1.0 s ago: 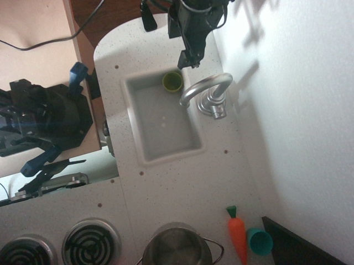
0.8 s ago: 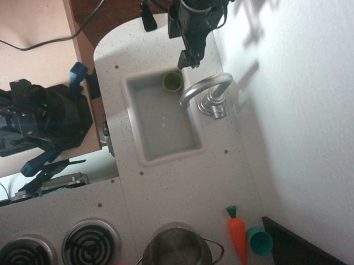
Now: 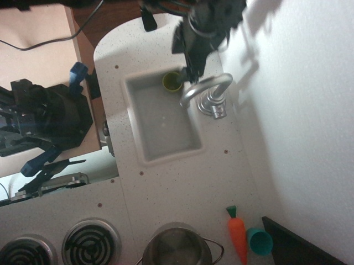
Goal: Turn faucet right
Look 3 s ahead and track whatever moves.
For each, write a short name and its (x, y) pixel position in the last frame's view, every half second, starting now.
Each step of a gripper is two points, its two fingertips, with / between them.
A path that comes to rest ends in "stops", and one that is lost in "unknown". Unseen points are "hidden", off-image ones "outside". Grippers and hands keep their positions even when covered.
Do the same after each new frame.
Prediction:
silver curved faucet: (208, 90) (215, 98) (220, 102) stops
black robot gripper: (179, 82)/(192, 83) (193, 133)/(185, 129) (201, 145)/(189, 141) (202, 145)/(189, 141) (203, 145)/(189, 140) (203, 145)/(189, 140) (166, 147)/(145, 141)

